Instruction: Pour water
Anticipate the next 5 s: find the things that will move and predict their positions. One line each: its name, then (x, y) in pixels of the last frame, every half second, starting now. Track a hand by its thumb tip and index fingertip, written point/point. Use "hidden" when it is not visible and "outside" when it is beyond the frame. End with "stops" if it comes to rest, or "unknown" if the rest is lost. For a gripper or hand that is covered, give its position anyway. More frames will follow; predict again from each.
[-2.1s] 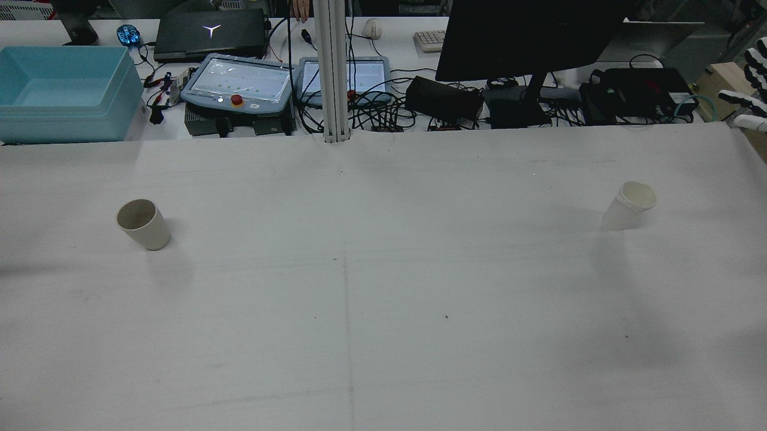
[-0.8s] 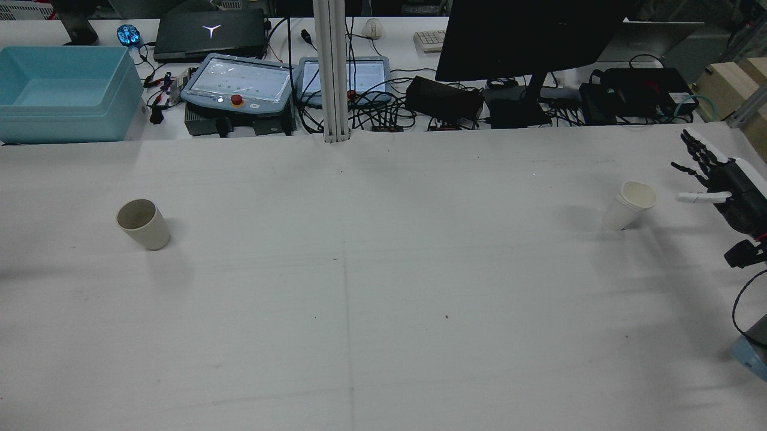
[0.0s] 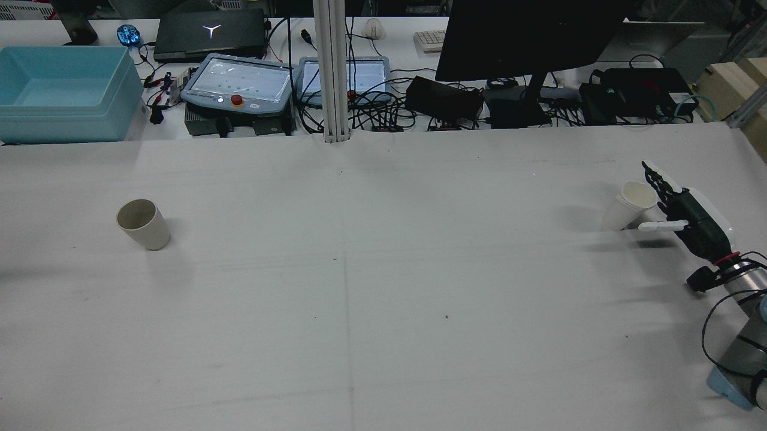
white paper cup: (628, 206) (628, 205) (628, 205) (630, 205) (639, 205) (664, 175) (675, 146) (669, 111) (677, 100) (686, 91) (697, 85)
left robot hand: outside outside outside outside outside outside outside outside outside (119, 263)/(146, 185) (141, 255)/(162, 180)
right robot hand: (640, 226)/(642, 162) (627, 222)/(632, 158) (617, 219)/(623, 156) (615, 219)/(622, 159) (622, 215)/(617, 174) (643, 184)/(638, 143) (650, 157)/(646, 109) (642, 123)/(637, 72) (648, 112)/(642, 60) (654, 103)/(650, 50) (664, 97)/(659, 44)

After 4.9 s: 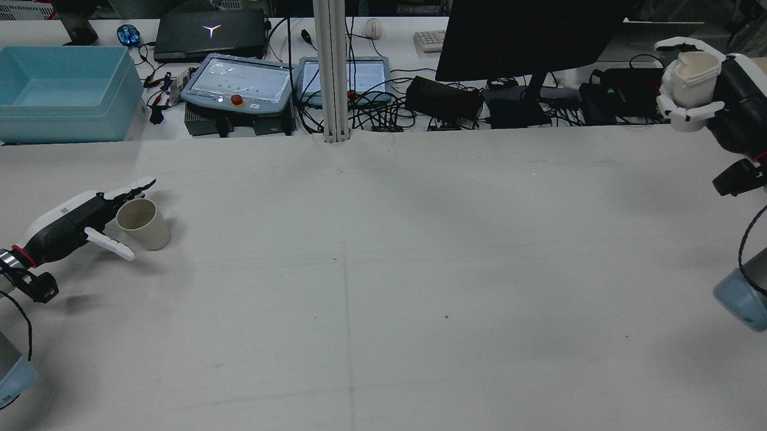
beige paper cup: (144, 225) (154, 223) (157, 219) (156, 216) (231, 221) (320, 227) (398, 232) (425, 184) (430, 164) (337, 171) (231, 180)
white paper cup: (693, 87) (707, 81) (722, 76) (730, 71) (724, 49) (715, 24) (707, 1) (549, 72) (496, 107) (593, 85) (707, 57)
left robot hand: (132, 256)/(155, 181) (161, 252)/(178, 178) (169, 241)/(184, 176) (172, 234)/(184, 178) (246, 241)/(258, 186) (333, 252)/(345, 195) (409, 261)/(421, 204) (428, 215)/(446, 156) (433, 196)/(452, 136) (345, 198)/(365, 140) (245, 201)/(265, 145)
right robot hand: (660, 99)/(656, 47) (672, 93)/(669, 39) (685, 88)/(684, 31) (693, 82)/(693, 23) outside outside outside (496, 126)/(459, 75) (485, 142)/(446, 93) (577, 113)/(549, 64) (684, 75)/(671, 28)

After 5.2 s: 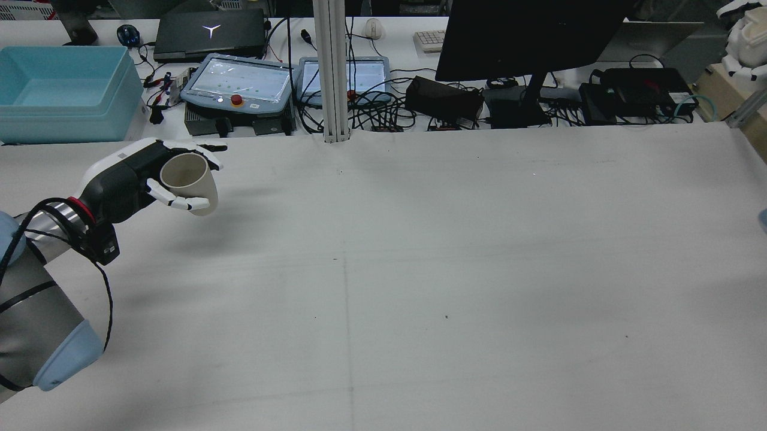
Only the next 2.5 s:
beige paper cup: (189, 183) (153, 196) (99, 214) (90, 225) (83, 235) (78, 243)
white paper cup: (751, 46) (736, 103) (704, 189) (706, 204) (708, 217) (709, 226)
left robot hand: (206, 202)/(226, 147) (170, 215)/(191, 159) (116, 234)/(138, 175) (107, 242)/(129, 185) (99, 250)/(121, 194) (93, 256)/(115, 201)
right robot hand: (726, 61)/(718, 14) (710, 115)/(704, 69) (679, 200)/(681, 154) (705, 192)/(708, 141) (732, 181)/(736, 124) (753, 174)/(756, 111)

